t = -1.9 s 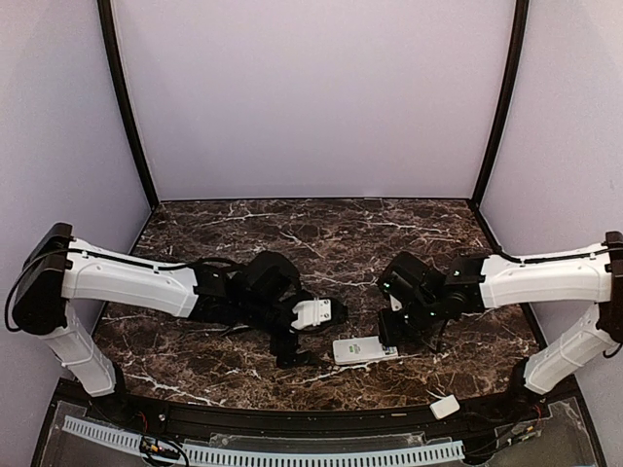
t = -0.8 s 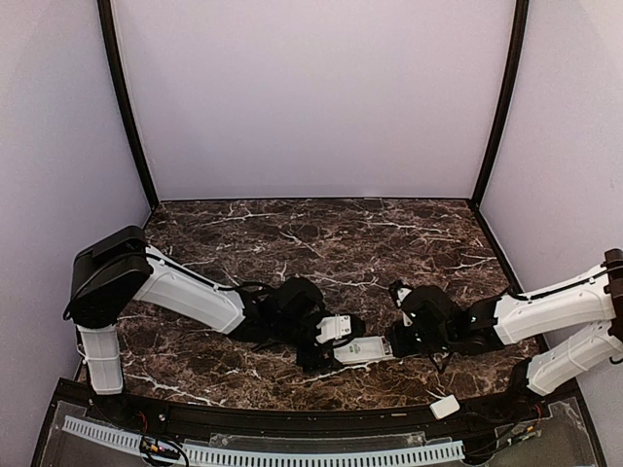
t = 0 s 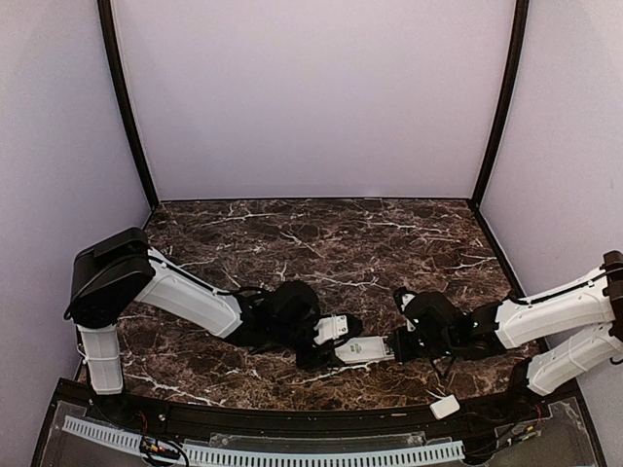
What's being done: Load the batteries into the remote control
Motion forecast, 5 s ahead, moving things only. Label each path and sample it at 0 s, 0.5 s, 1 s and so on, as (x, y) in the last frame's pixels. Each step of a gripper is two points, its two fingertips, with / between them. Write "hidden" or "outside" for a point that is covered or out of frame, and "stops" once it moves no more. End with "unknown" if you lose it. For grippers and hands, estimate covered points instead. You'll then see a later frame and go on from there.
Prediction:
robot's right gripper: (389, 341)/(391, 341) (385, 346)/(391, 345) (394, 345)/(403, 343) (398, 321)/(404, 320) (385, 323)/(389, 322) (385, 327)/(388, 326) (386, 327)/(390, 326) (387, 330)/(389, 329) (387, 331)/(388, 330) (385, 335)/(385, 335) (389, 339)/(389, 339)

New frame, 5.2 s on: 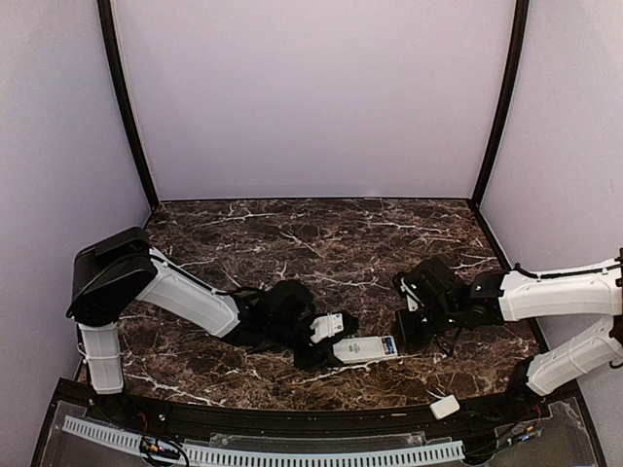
robot's left gripper: (338, 341)/(340, 363) (338, 341)/(340, 363) (337, 341)/(340, 363) (337, 341)/(339, 362) (337, 341)/(339, 363) (337, 341)/(339, 362) (337, 338)/(339, 367) (346, 324)/(350, 360) (438, 371)/(439, 414) (439, 397)/(444, 435) (440, 387)/(448, 420)
robot's right gripper: (393, 331)/(393, 331) (391, 345)/(391, 345) (387, 336)/(387, 336) (388, 339)/(388, 339) (387, 341)/(387, 341) (385, 348)/(385, 348) (390, 330)/(394, 330) (419, 322)/(441, 325) (439, 278)/(468, 287) (445, 276)/(471, 285) (437, 282)/(462, 288)

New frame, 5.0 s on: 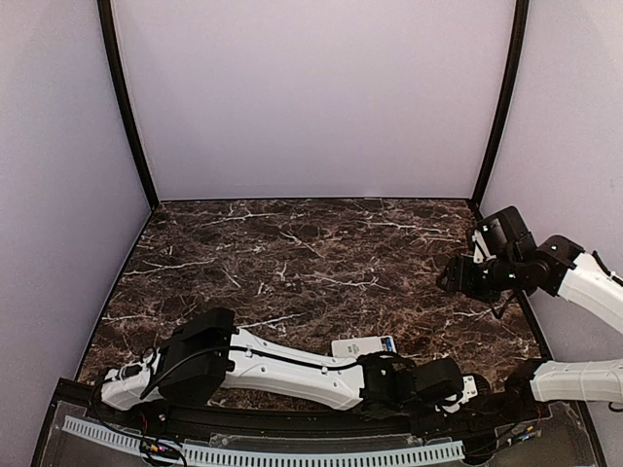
white battery cover: (446, 405) (447, 402) (447, 402) (447, 400) (437, 351) (419, 283) (409, 265) (406, 259) (411, 257) stops
robot's left gripper: (440, 388)/(448, 421) (442, 389)/(449, 417) (443, 399)/(447, 414) (440, 396)/(444, 411) (442, 359)/(449, 375) (404, 278)/(416, 290) (395, 264)/(409, 275) (397, 259)/(411, 270) stops
robot's right gripper: (438, 281)/(462, 288) (432, 281)/(456, 287) (432, 281)/(456, 286) (432, 281)/(456, 286) (433, 266)/(457, 271) (432, 239)/(450, 245) (422, 258)/(431, 265) (414, 254)/(421, 261) (410, 256)/(415, 262) (408, 256)/(410, 260) (409, 257)/(410, 259)

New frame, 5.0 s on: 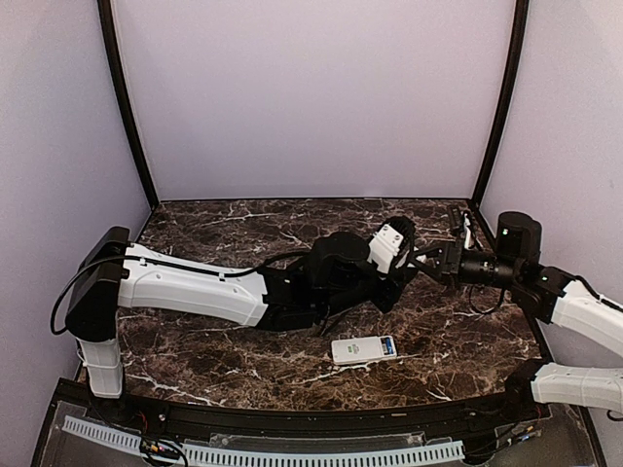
white battery cover: (414, 258) (414, 266) (417, 269) (415, 265) (410, 272) (410, 275) (410, 276) (408, 278) (403, 274) (405, 258) (406, 261)
robot's left gripper: (402, 259)/(415, 270) (395, 264)/(419, 286) (397, 284)/(409, 323) (397, 271)/(402, 294) (403, 285)/(405, 296) (401, 282)/(404, 294) (403, 284)/(405, 290) (403, 290)/(403, 290) (400, 285)/(400, 286) (404, 271)/(404, 271) (405, 274)/(405, 274)
robot's right gripper: (409, 257)/(410, 259) (409, 259)/(410, 260) (412, 265)/(413, 264) (413, 263)/(412, 261) (405, 272)/(404, 270) (405, 276)/(403, 274) (404, 277)/(403, 275) (403, 278)/(401, 276) (422, 271)/(416, 252) (417, 268)/(414, 263) (411, 265)/(409, 262)

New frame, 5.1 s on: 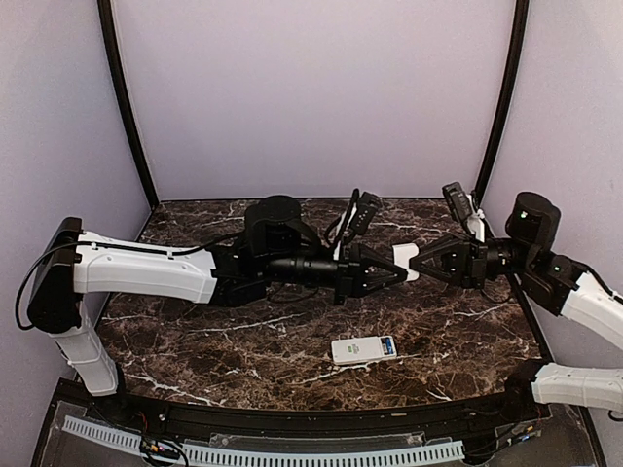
white battery cover: (406, 262) (404, 263) (401, 265) (400, 268) (399, 270) (404, 285) (419, 319) (426, 339) stops
robot's left gripper: (405, 275)/(405, 275) (404, 275)/(404, 276) (403, 276)/(404, 279) (401, 274)/(404, 284) (400, 280)/(400, 281) (403, 294)/(403, 295) (427, 325)/(427, 325) (426, 346)/(428, 345) (418, 348)/(426, 346) (410, 337)/(426, 338) (382, 312)/(402, 336)
robot's right gripper: (410, 265)/(408, 263) (406, 266)/(405, 265) (405, 268)/(404, 267) (403, 273)/(402, 272) (403, 273)/(402, 272) (410, 277)/(418, 278) (447, 288)/(461, 294) (447, 292)/(461, 299) (446, 294)/(460, 301) (441, 306)/(456, 313) (435, 327)/(450, 334)

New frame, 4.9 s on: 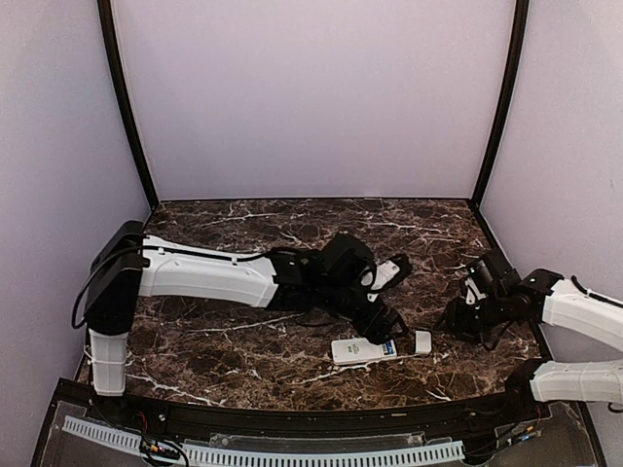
white battery cover: (423, 341) (423, 341) (423, 341) (423, 342) (422, 342) (410, 342) (398, 344) stops
robot's left gripper: (387, 314)/(407, 333) (333, 335)/(339, 375) (332, 336)/(336, 373) stops
robot's right gripper: (435, 327)/(450, 334) (427, 329)/(443, 337) (414, 330)/(433, 337) (416, 343)/(435, 346) (416, 342)/(429, 343) (404, 344)/(416, 343) (389, 345)/(402, 343) stops

